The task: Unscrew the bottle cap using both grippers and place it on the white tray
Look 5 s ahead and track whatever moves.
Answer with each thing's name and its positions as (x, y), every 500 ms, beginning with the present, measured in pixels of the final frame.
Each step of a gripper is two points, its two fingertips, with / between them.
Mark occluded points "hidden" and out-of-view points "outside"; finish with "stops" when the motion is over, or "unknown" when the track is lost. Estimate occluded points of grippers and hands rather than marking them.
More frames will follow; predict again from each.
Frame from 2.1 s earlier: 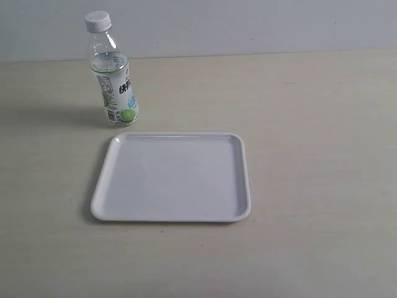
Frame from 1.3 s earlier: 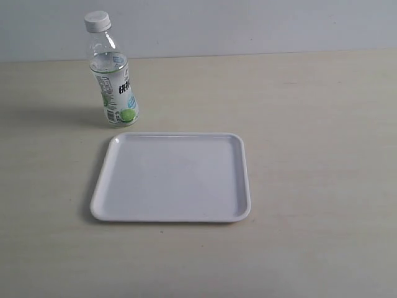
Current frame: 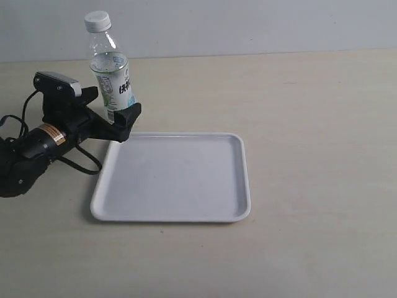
clear plastic bottle: (114, 76) (114, 76) (115, 76) (122, 76) (131, 77) (133, 78) (134, 78) (135, 79) (137, 80) (140, 83) (141, 84)
white bottle cap: (98, 22) (98, 22) (101, 22) (113, 24) (132, 27) (137, 30) (138, 30) (141, 32) (145, 36) (151, 42) (153, 44)
robot's left gripper: (97, 92)/(138, 108) (107, 79)/(146, 91) (116, 80)/(140, 88) (125, 80)/(147, 92) (129, 81)/(150, 96) (131, 81)/(152, 97) (131, 81)/(152, 97) (132, 80)/(153, 98) (134, 81)/(154, 99) (138, 81)/(157, 102) (139, 81)/(157, 103)
robot's right gripper: outside outside outside outside outside outside outside outside (175, 22)/(187, 21) (139, 39)/(170, 30) (136, 47)/(166, 37)

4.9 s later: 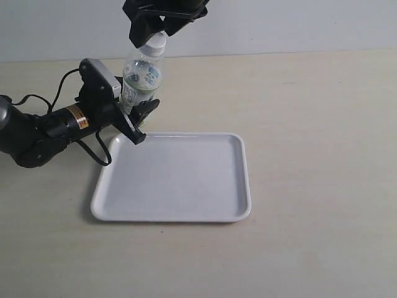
white bottle cap: (153, 44) (154, 45) (155, 46) (156, 46) (152, 45) (148, 46) (145, 47) (143, 47) stops
robot's right gripper: (135, 42)/(166, 32) (140, 46)/(163, 39) (143, 48)/(165, 41) (148, 51)/(166, 39) (147, 54)/(160, 39) (149, 60)/(155, 40) (153, 61)/(151, 38) (154, 60)/(150, 37) (145, 58)/(142, 24) (145, 59)/(142, 28) (144, 55)/(142, 31)

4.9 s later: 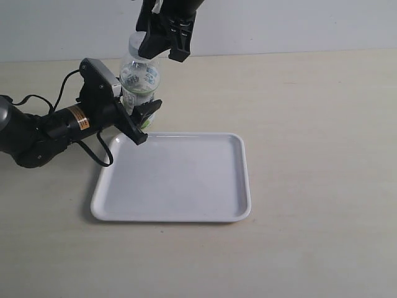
robot's right gripper: (144, 55)/(142, 31) (148, 58)/(138, 33) (156, 61)/(137, 37) (161, 59)/(141, 36) (154, 58)/(153, 24) (126, 23)/(159, 15) (126, 38)/(161, 27) (126, 39)/(156, 30) (127, 42)/(157, 33) (131, 43)/(154, 33) (131, 47)/(143, 27)

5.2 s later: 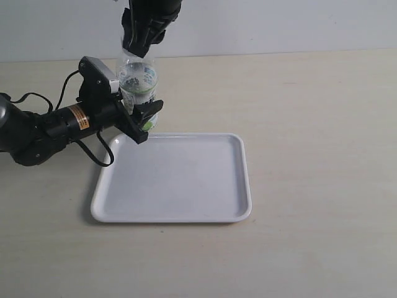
robot's right gripper: (129, 49)/(137, 27) (131, 37)/(131, 37) (130, 47)/(130, 25) (114, 33)/(141, 4) (124, 46)/(144, 24) (125, 45)/(143, 26) (125, 48)/(145, 25) (121, 45)/(142, 23) (129, 44)/(146, 27) (129, 50)/(140, 29) (132, 56)/(133, 31)

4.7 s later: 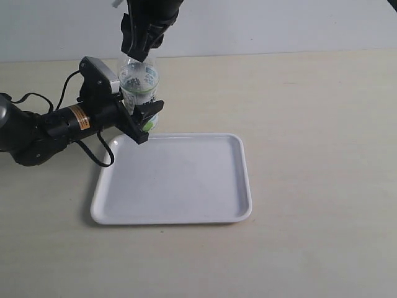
robot's right gripper: (129, 53)/(137, 30) (137, 59)/(131, 33) (146, 63)/(127, 38) (156, 61)/(131, 42) (148, 74)/(117, 37) (122, 42)/(139, 7) (120, 44)/(148, 22) (124, 48)/(150, 27) (129, 53)/(148, 38) (126, 54)/(149, 35) (128, 47)/(146, 32)

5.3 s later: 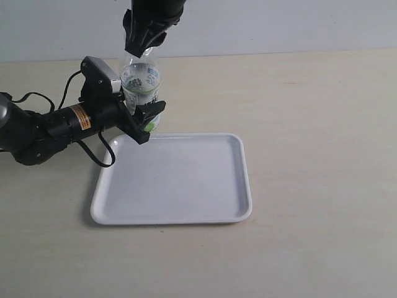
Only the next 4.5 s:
clear plastic bottle: (141, 85) (139, 84) (136, 83) (134, 81) stops
white bottle cap: (138, 41) (133, 28) (128, 14) (122, 1) hidden (231, 42) hidden hidden hidden hidden
robot's left gripper: (145, 86)/(163, 105) (145, 87)/(163, 105) (144, 87)/(162, 104) (138, 86)/(158, 99) (137, 87)/(158, 97) (135, 86)/(155, 95) (136, 87)/(157, 98) (124, 80)/(153, 98) (109, 102)/(140, 123) (92, 99)/(127, 122)
robot's right gripper: (133, 52)/(143, 31) (136, 56)/(131, 30) (142, 66)/(121, 42) (128, 9)/outside outside (206, 118)/(225, 96) (191, 158)/(211, 142) (190, 156)/(210, 140) (187, 157)/(207, 143) (188, 167)/(207, 155)

